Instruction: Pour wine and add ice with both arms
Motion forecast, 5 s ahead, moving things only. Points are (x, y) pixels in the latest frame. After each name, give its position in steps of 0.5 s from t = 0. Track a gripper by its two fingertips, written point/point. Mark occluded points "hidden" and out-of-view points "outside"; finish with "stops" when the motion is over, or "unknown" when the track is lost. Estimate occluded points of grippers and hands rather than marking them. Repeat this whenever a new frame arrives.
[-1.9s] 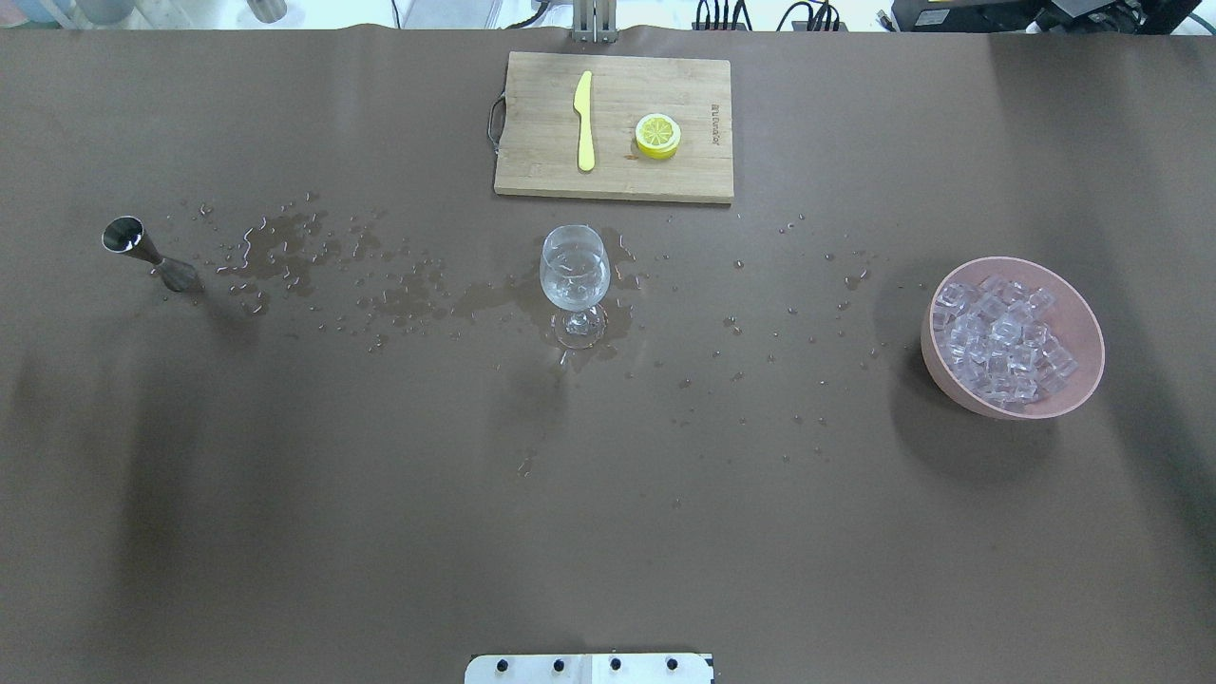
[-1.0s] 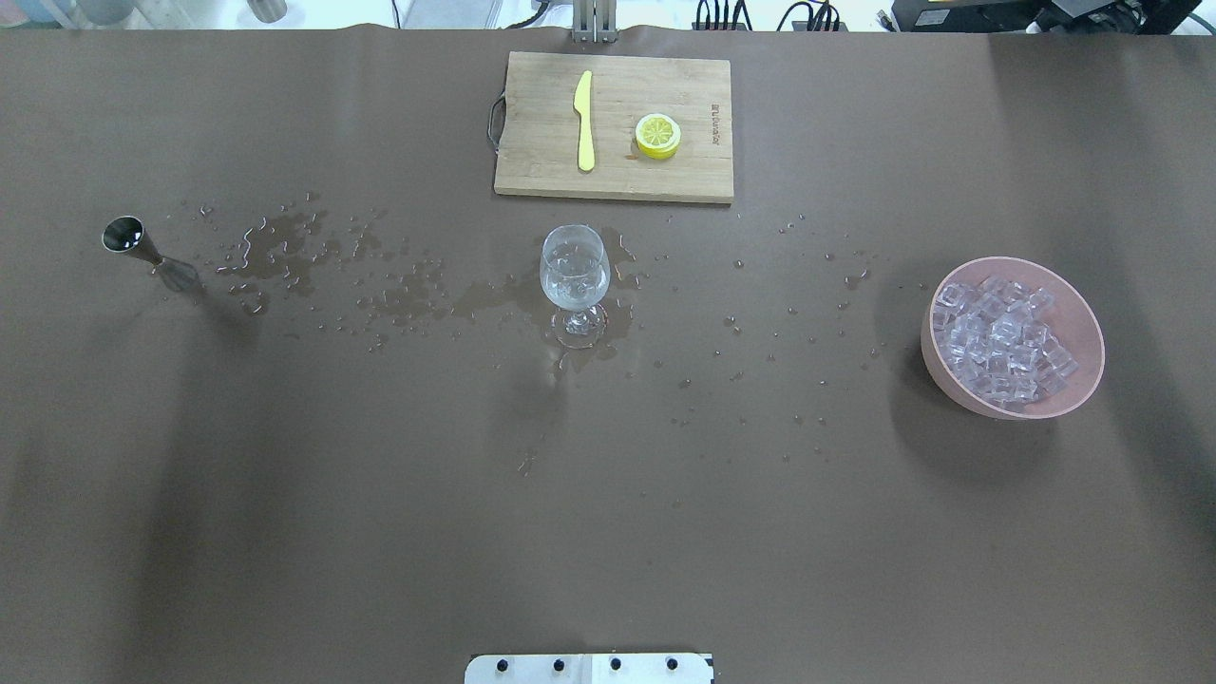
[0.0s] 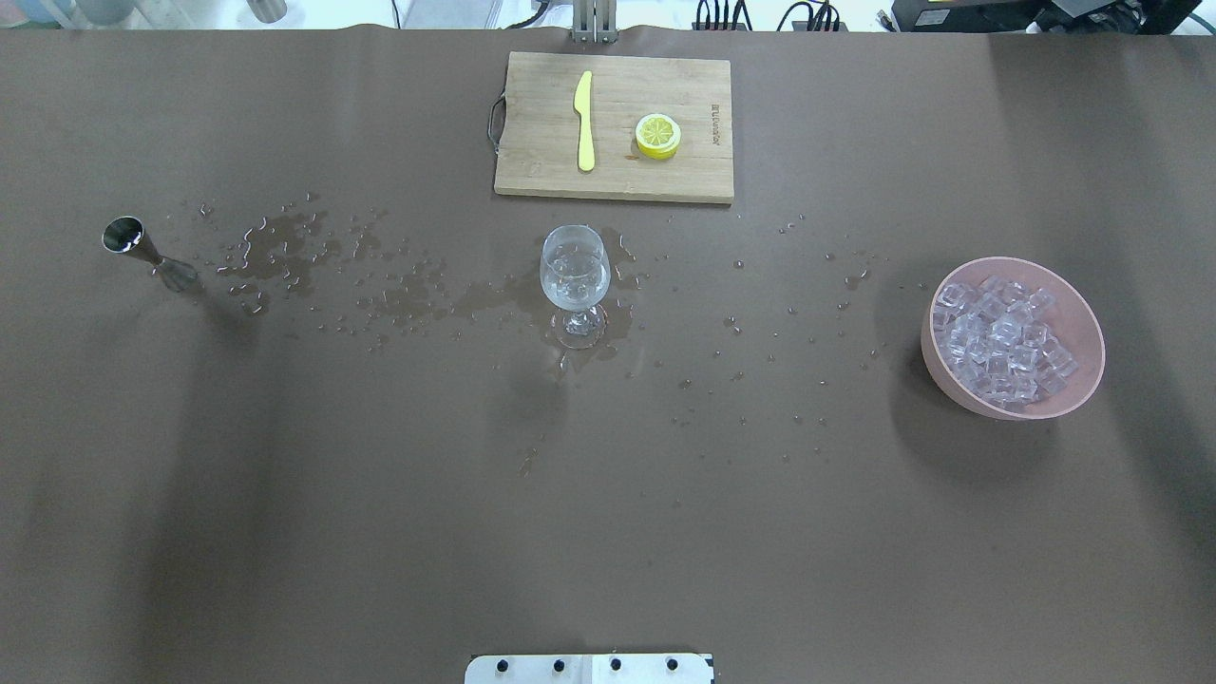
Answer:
robot's left gripper: outside outside outside/(34, 257) (51, 246)/(107, 263) (86, 241)/(142, 260) (126, 249)/(180, 269) (138, 236)/(194, 255) (124, 225)/(184, 242) (133, 227)/(186, 242) (157, 230)/(177, 236) (176, 211)/(194, 216)

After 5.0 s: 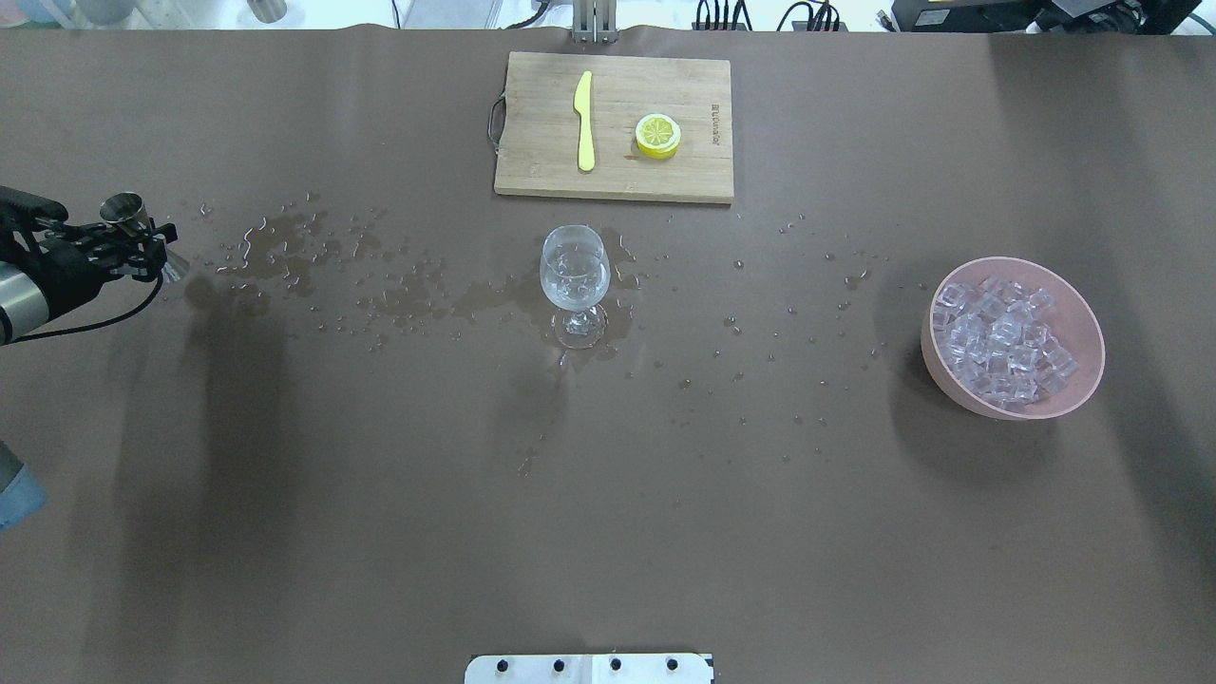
steel jigger: (146, 237) (209, 193) (247, 179) (351, 191) (456, 203) (497, 206) (509, 203) (506, 203) (503, 203) (495, 203) (431, 182)
robot's left gripper: (177, 209)/(195, 215) (228, 174)/(247, 183) (363, 183)/(385, 196) (492, 202)/(514, 218) (508, 195)/(524, 216) (520, 179)/(531, 203) (520, 176)/(525, 201) (517, 177)/(517, 202) (513, 180)/(509, 205) (510, 179)/(517, 204) (438, 170)/(456, 190)

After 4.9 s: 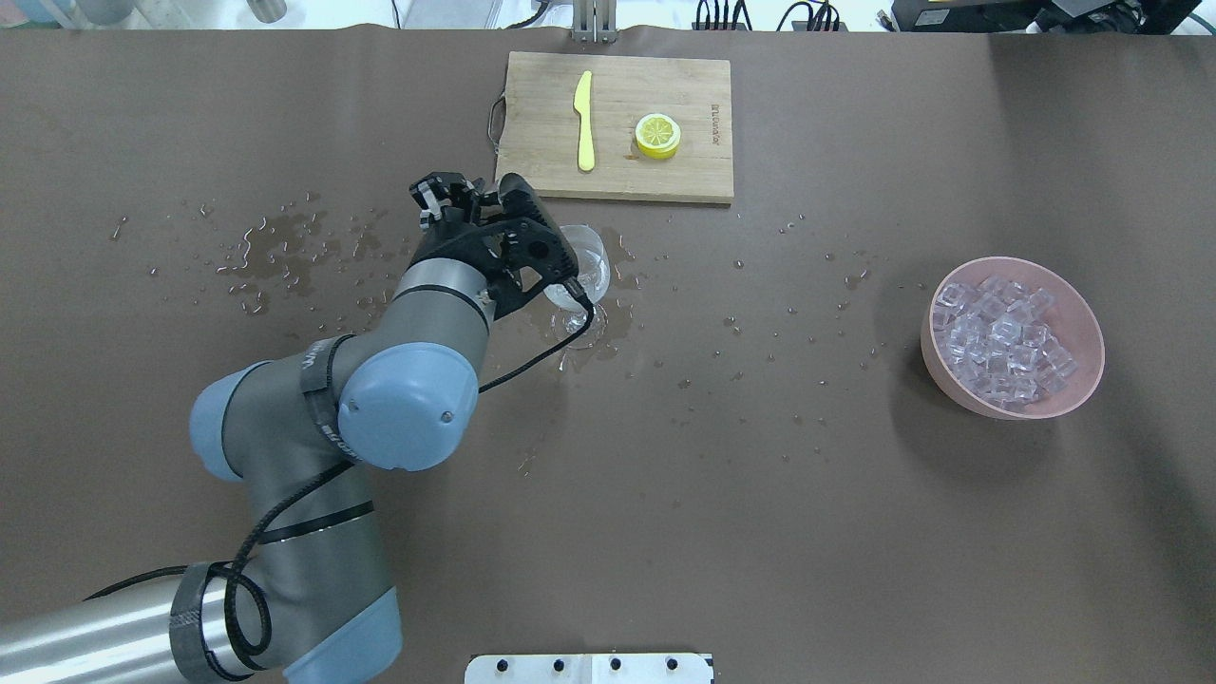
steel jigger: (462, 200) (338, 128) (263, 138) (220, 152) (178, 166) (137, 179) (128, 187) (129, 197) (142, 207) stops
robot's left gripper: (464, 177)/(481, 198) (341, 118)/(362, 137) (250, 133)/(273, 145) (189, 155)/(210, 163) (169, 168)/(189, 174) (155, 167)/(174, 173) (141, 177)/(160, 182) (142, 179)/(164, 185) (135, 179)/(171, 188) (117, 181)/(175, 197) (29, 133)/(90, 143)

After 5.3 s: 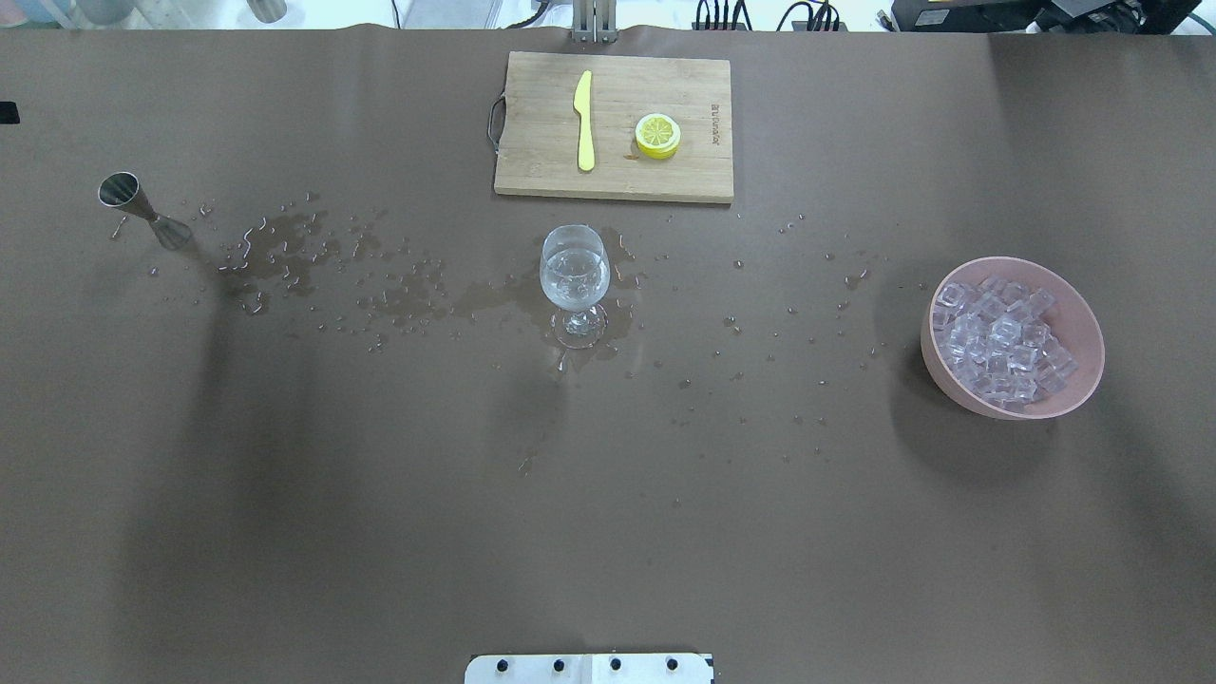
robot's left gripper: outside/(23, 112) outside outside outside outside stops
robot's right gripper: outside (1123, 307)/(1185, 288) (1017, 347)/(1088, 338) (992, 334)/(1055, 328) (977, 324)/(1026, 320) (994, 332)/(996, 332) (994, 313)/(1012, 312) (992, 311)/(1044, 311) (976, 329)/(1027, 328) (980, 337)/(1024, 336) (998, 341)/(1010, 341)

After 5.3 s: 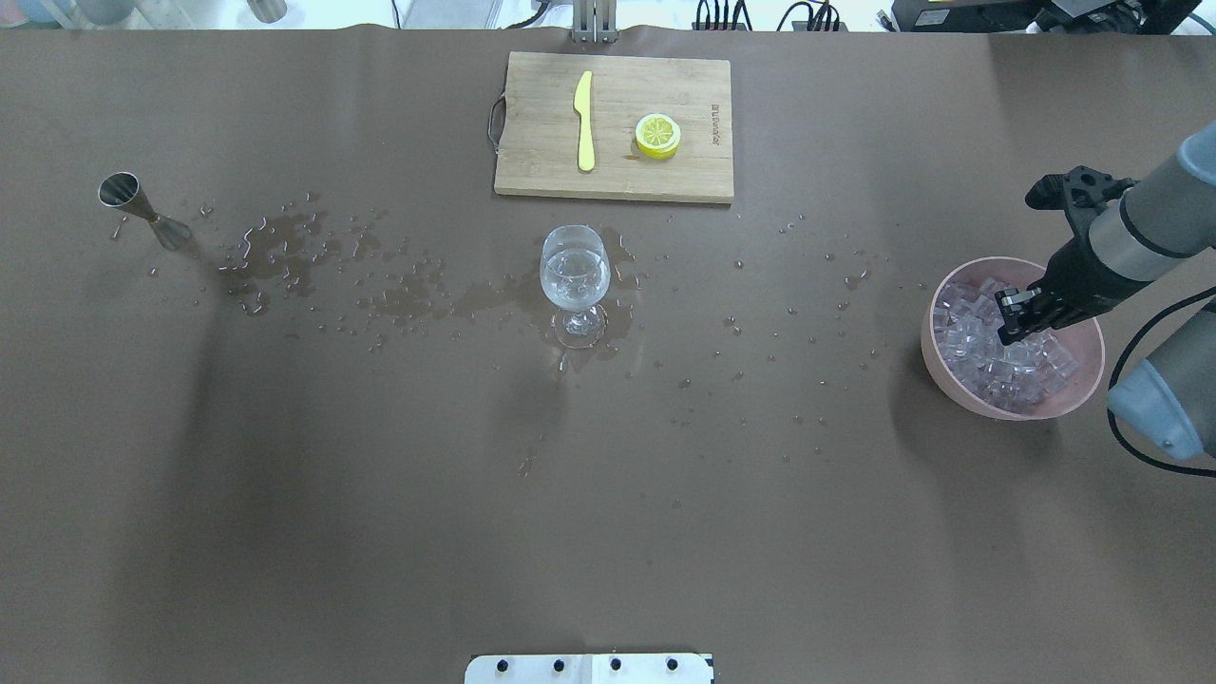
clear ice cube: (999, 361) (999, 361) (999, 361) (999, 361) (999, 361) (999, 361) (993, 346) (981, 318) (842, 273) (657, 244) (559, 228)
robot's right gripper: (1002, 341)/(1002, 341) (1000, 334)/(1004, 333) (994, 340)/(1049, 337) (985, 350)/(1053, 346) (975, 357)/(1038, 352) (975, 359)/(1026, 354) (990, 361)/(1015, 359) (980, 330)/(1000, 328) (821, 269)/(844, 270) (608, 237)/(633, 243) (546, 228)/(570, 235)

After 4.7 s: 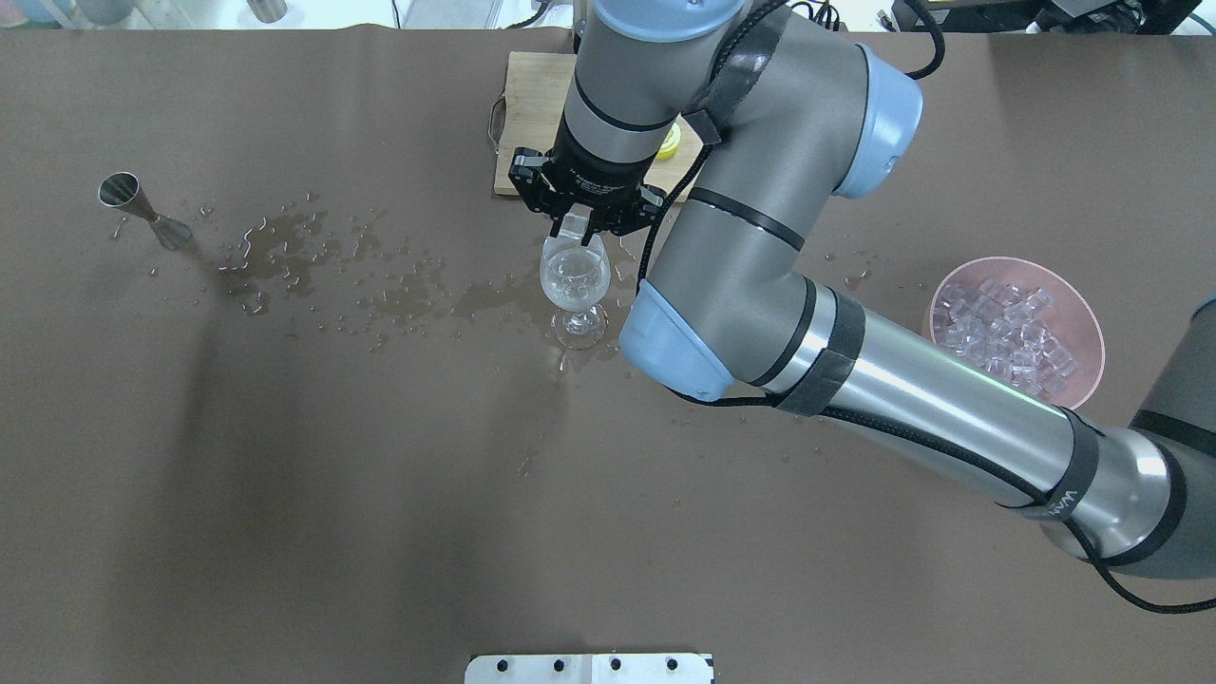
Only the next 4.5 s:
clear ice cube: (570, 230) (566, 251) (574, 275) stops
robot's right gripper: (561, 231)/(585, 238) (545, 225)/(578, 235) (618, 229)/(699, 247) (908, 248)/(988, 239) (1153, 246)/outside outside stops

